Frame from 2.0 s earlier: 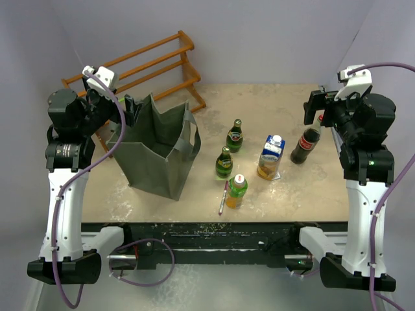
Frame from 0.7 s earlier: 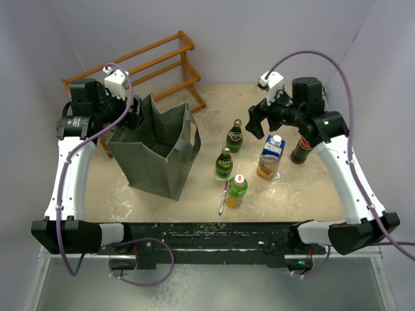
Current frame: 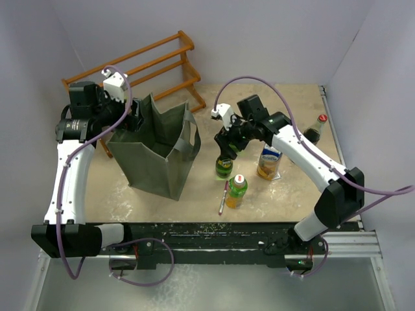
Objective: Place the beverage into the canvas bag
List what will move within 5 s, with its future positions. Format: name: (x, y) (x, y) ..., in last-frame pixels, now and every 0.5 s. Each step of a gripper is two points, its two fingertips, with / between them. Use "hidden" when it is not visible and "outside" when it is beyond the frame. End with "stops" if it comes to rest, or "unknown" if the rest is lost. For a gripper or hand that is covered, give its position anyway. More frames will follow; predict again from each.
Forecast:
olive canvas bag: (156, 149) (156, 149) (156, 149) (156, 149) (161, 151) (166, 154) (171, 157) (174, 160) (174, 160) stops
green glass bottle with yellow lettering: (224, 163) (224, 158) (224, 153) (224, 147) (210, 130) (197, 120) (184, 112) (174, 117) (174, 136) (177, 136) (177, 139)
robot's left gripper: (122, 112)/(144, 120) (120, 113)/(142, 120) (121, 113)/(142, 120) (121, 114)/(142, 121) (130, 117)/(136, 119) (149, 124)/(149, 124) (158, 128)/(158, 128) (161, 131)/(161, 131) (154, 129)/(158, 131) (153, 133)/(153, 133) (153, 134)/(153, 134)
robot's right gripper: (222, 156)/(231, 141) (221, 154)/(226, 145) (222, 154)/(225, 149) (221, 139)/(224, 134) (216, 86)/(222, 79) (186, 93)/(191, 86) (170, 88)/(175, 80) (160, 96)/(164, 88) (162, 127)/(165, 120) (168, 118)/(171, 111) (168, 127)/(170, 120)

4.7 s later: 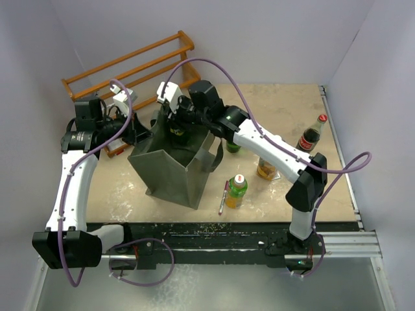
green glass bottle with yellow lettering: (179, 133) (176, 143) (174, 146) (175, 150) stops
robot's right gripper: (169, 120)/(172, 113) (167, 132)/(170, 126) (165, 133)/(167, 126) (167, 142)/(169, 136) (167, 143)/(168, 137) (163, 137)/(167, 121) (162, 126)/(167, 106) (209, 95)/(221, 75) (231, 123)/(244, 110) (230, 133)/(239, 124) (232, 130)/(240, 123)

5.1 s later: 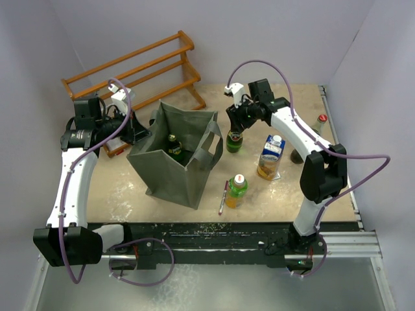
green glass bottle with red-marked label: (235, 137) (237, 137) (238, 102) (211, 105) (190, 123) (187, 143) (189, 148) (190, 149) (192, 151) stops
robot's right gripper: (232, 129)/(240, 122) (235, 127)/(239, 123) (240, 79)/(245, 73) (199, 77)/(204, 68) (175, 108)/(178, 100) (175, 137)/(177, 130) (181, 137)/(183, 131) (185, 141)/(187, 135) (186, 144)/(188, 137) (185, 138)/(189, 124) (182, 127)/(188, 110)

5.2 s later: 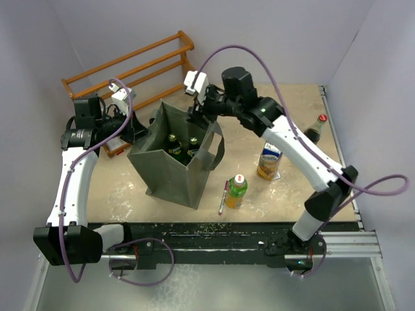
tea bottle with green label: (236, 192) (236, 192) (236, 192) (236, 192) (236, 191) (235, 182) (232, 143) (228, 98) (192, 91) (172, 127) (169, 150)
robot's right gripper: (188, 119)/(194, 100) (224, 150)/(231, 129) (237, 188)/(242, 167) (236, 185)/(239, 170) (235, 184)/(238, 171) (235, 180)/(237, 172) (231, 131)/(235, 123) (224, 73)/(231, 64) (182, 72)/(187, 62) (160, 107)/(163, 98) (156, 139)/(158, 132)

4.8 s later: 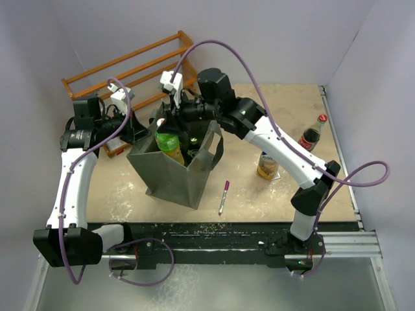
tea bottle with green label: (169, 144) (169, 156) (170, 160) stops
robot's right gripper: (157, 129)/(159, 122) (156, 146)/(157, 139) (155, 147)/(156, 140) (160, 150)/(161, 143) (162, 149)/(163, 142) (161, 150)/(162, 143) (162, 151)/(165, 138) (162, 152)/(166, 133) (163, 140)/(169, 118) (231, 99)/(250, 77) (299, 98)/(326, 89)

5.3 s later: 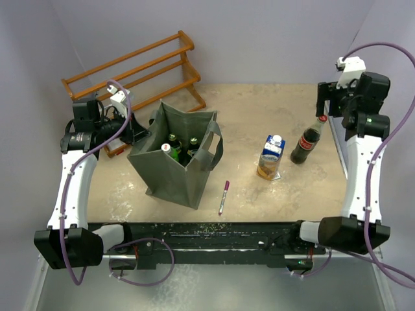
tea bottle with green label: (172, 162) (172, 162) (172, 162) (172, 162) (172, 162) (172, 162) (172, 162) (172, 162) (172, 162) (172, 162) (163, 165)
cola bottle with red cap: (307, 142) (307, 142) (307, 142) (308, 141) (312, 136) (317, 132) (279, 115) (233, 102) (195, 106) (177, 114) (167, 143)
robot's right gripper: (318, 104)/(344, 100) (311, 118)/(334, 116) (310, 124)/(327, 123) (313, 123)/(322, 122) (316, 122)/(324, 122) (323, 110)/(331, 109) (291, 66)/(300, 63) (220, 68)/(227, 61) (165, 76)/(172, 65) (144, 84)/(150, 73) (144, 123)/(148, 114)

